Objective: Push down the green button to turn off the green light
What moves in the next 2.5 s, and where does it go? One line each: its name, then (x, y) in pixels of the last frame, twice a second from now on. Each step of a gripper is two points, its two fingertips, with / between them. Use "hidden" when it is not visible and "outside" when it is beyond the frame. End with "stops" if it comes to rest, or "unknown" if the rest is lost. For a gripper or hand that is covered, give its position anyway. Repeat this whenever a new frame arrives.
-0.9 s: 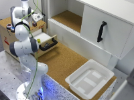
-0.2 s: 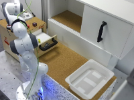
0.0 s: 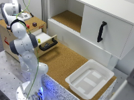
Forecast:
gripper: (20, 24)/(13, 26) (18, 24)/(14, 26) (17, 26)/(17, 27) (18, 27)/(18, 27) (18, 21)/(18, 21) (21, 18)/(17, 20)

